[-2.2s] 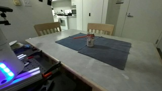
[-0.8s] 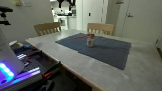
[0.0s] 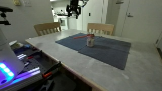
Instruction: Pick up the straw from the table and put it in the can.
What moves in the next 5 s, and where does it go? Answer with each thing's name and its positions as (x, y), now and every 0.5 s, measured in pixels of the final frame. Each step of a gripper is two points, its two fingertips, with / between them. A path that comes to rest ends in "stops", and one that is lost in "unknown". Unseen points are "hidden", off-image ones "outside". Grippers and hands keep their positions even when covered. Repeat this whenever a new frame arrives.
gripper: (77, 19)/(69, 17) (78, 22)/(72, 21) (84, 27)/(78, 26) (87, 28)/(82, 26) (86, 31)/(81, 29) (86, 35)/(82, 33) (87, 35)/(83, 33) (88, 35)/(85, 33) (89, 36)/(85, 34) (89, 37)/(86, 35) (90, 36)/(87, 35)

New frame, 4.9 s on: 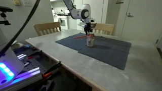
orange straw: (82, 37) (82, 37) (82, 37) (82, 37) (82, 37) (82, 37) (83, 36) (84, 33) (85, 29) (85, 24) (84, 19)
gripper: (90, 37)/(87, 35) (90, 36)/(87, 35) (88, 36)/(86, 35) (88, 36)/(86, 35) (88, 36)/(86, 35) (87, 36)/(87, 36) (87, 36)/(87, 36) (88, 32)/(88, 32) (90, 27)/(90, 27) (90, 22)/(89, 22) (89, 14)/(88, 14)

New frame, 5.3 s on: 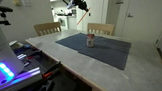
orange straw: (84, 16) (85, 16) (86, 16) (87, 16) (91, 14) (95, 14) (98, 15) (98, 17) (97, 18) (97, 20) (97, 20)
gripper: (87, 11)/(87, 11) (86, 10)/(86, 10) (91, 10)/(91, 10) (91, 10)/(91, 10) (94, 8)/(94, 8) (99, 6)/(98, 7) (103, 8)/(103, 8) (103, 9)/(102, 9) (101, 12)/(101, 12) (100, 13)/(100, 13) (101, 12)/(101, 13)

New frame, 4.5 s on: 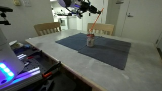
orange straw: (96, 20) (97, 20) (99, 19) (99, 19) (99, 20) (99, 21) (100, 21) (101, 19) (99, 20) (98, 21) (97, 22)
gripper: (100, 13)/(100, 13) (101, 12)/(101, 13) (103, 12)/(103, 12) (103, 12)/(103, 12) (103, 13)/(103, 13) (103, 15)/(103, 15) (103, 14)/(103, 14) (105, 11)/(105, 12) (105, 13)/(104, 13) (103, 15)/(103, 15) (103, 16)/(102, 16)

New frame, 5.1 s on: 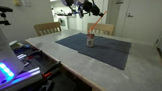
orange straw: (97, 22) (97, 22) (98, 22) (99, 22) (98, 24) (99, 23) (96, 22) (95, 24) (95, 26) (92, 31) (91, 33)
gripper: (102, 16)/(102, 16) (103, 15)/(102, 16) (103, 15)/(103, 15) (104, 14)/(103, 15) (103, 17)/(103, 17) (103, 16)/(103, 17) (100, 15)/(100, 16) (99, 17)/(99, 18) (98, 19)/(99, 19) (98, 16)/(98, 19) (98, 9)/(97, 14)

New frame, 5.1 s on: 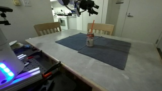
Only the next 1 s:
gripper: (98, 8)/(97, 14) (97, 8)/(93, 13) (93, 13)/(88, 17)

